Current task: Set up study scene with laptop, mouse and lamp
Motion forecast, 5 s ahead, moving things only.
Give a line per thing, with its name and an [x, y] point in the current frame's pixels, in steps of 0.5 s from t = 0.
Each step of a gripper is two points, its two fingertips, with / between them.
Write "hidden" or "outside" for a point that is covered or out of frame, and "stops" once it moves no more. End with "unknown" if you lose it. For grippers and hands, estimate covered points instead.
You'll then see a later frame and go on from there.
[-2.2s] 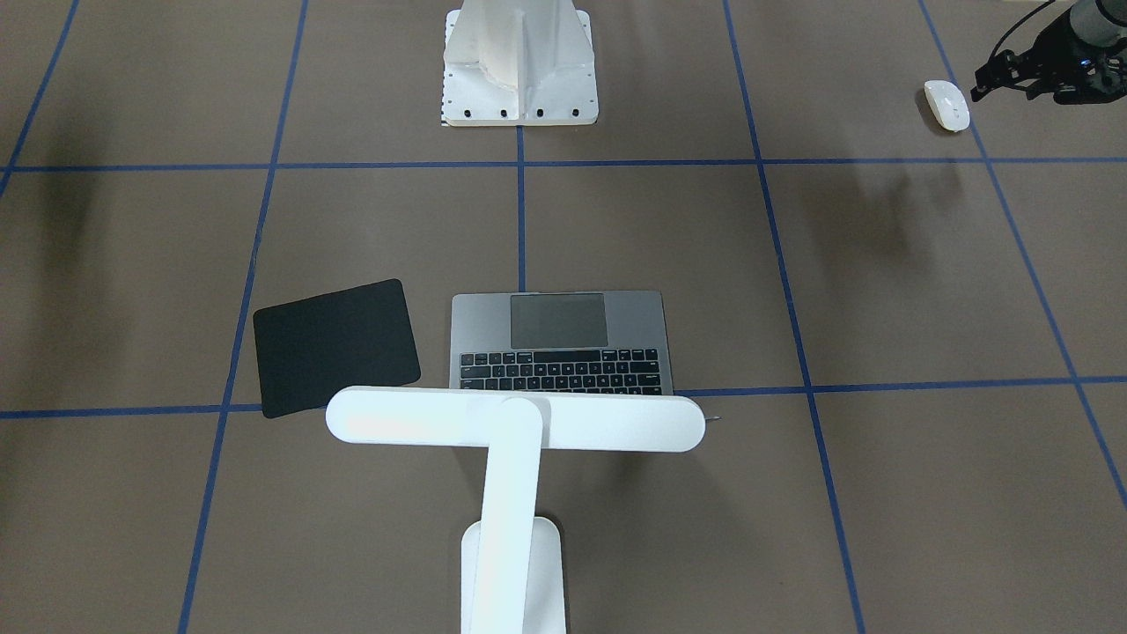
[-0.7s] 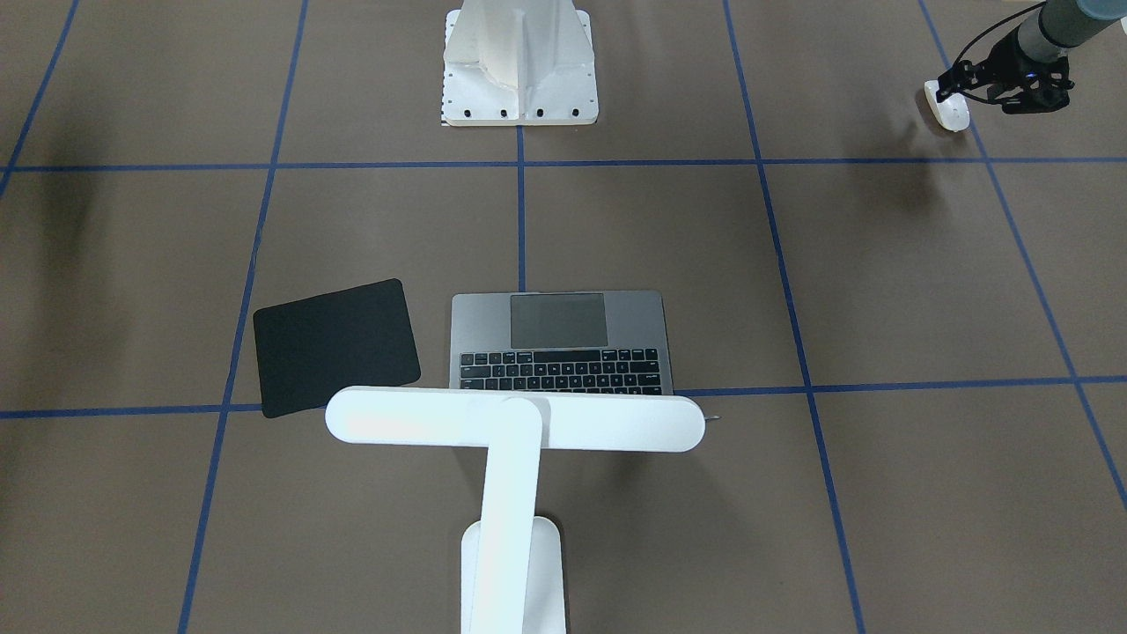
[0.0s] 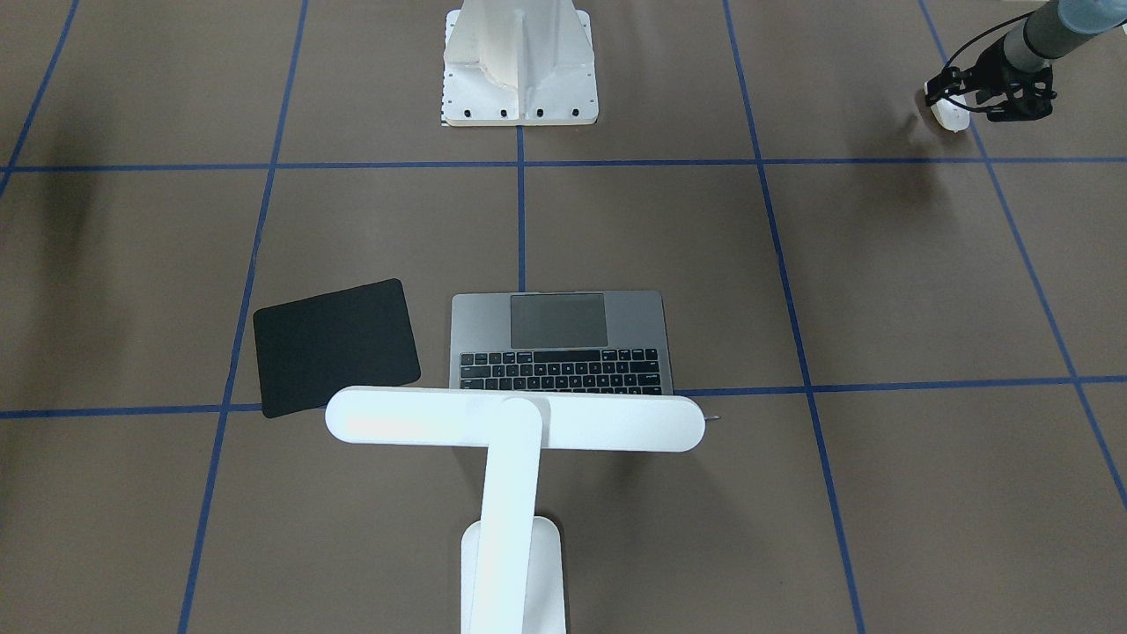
white computer mouse: [947, 106] [947, 106] [947, 106] [947, 106] [937, 100] [909, 102] [854, 115] [793, 130] [712, 159] [579, 200] [494, 237]
robot's left gripper: [975, 100]/[928, 102] [973, 101]/[929, 102] [968, 103]/[929, 103] [957, 104]/[927, 104] [949, 102]/[920, 100] [919, 92]/[892, 88] [879, 96]/[851, 93] [802, 132]/[771, 131] [685, 162]/[647, 164] [555, 204]/[512, 208] [458, 256]/[413, 264]

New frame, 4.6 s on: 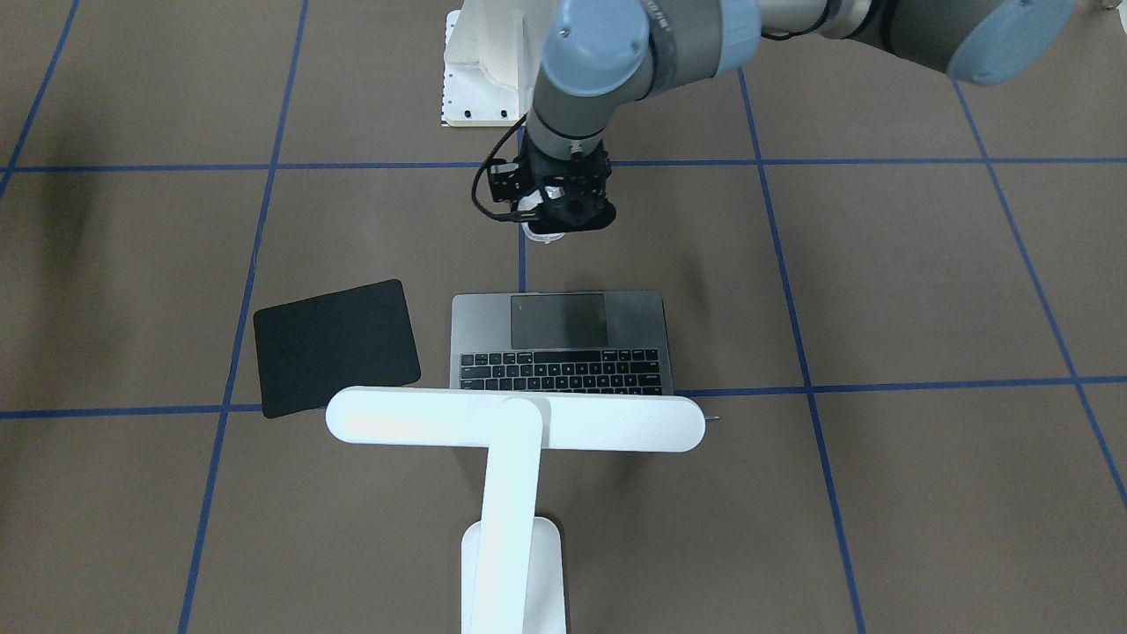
white computer mouse: [541, 211] [478, 246] [415, 280] [370, 306] [370, 313] stops
robot's left gripper: [524, 219]/[480, 223] [441, 270]/[396, 278] [404, 295]/[361, 304] [390, 302]/[348, 311] [384, 303]/[342, 312] [387, 301]/[331, 314] [371, 284]/[304, 295] [406, 233]/[336, 241] [593, 230]/[525, 226] [823, 257]/[752, 240] [1087, 261]/[1008, 236]

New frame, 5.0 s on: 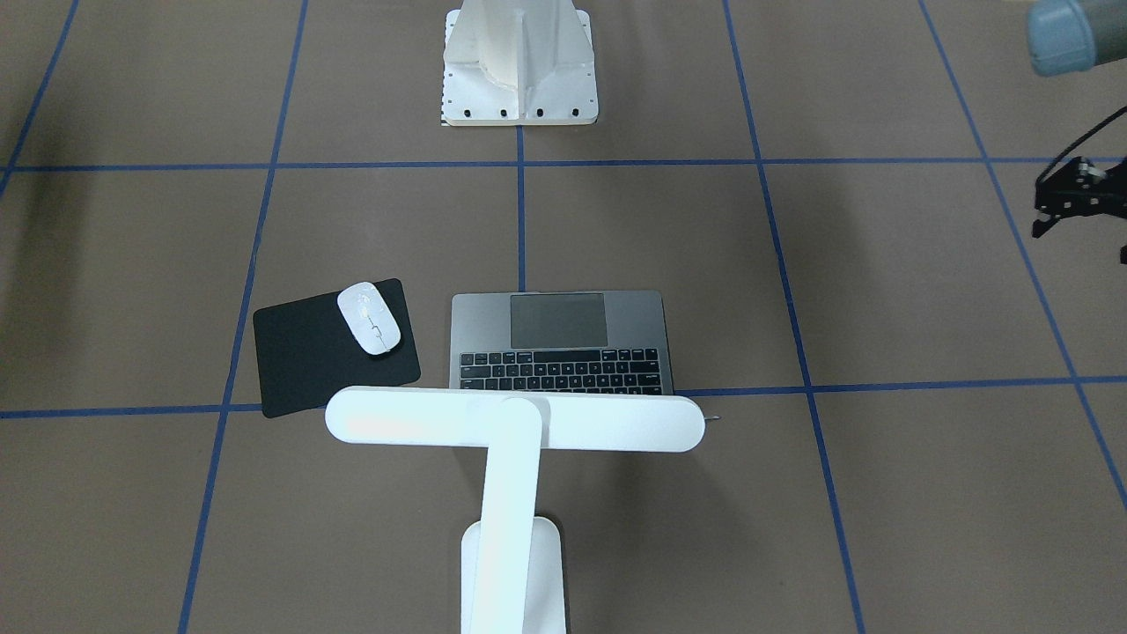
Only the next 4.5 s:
robot's left gripper: [1106, 259]/[1026, 234] outside outside stops

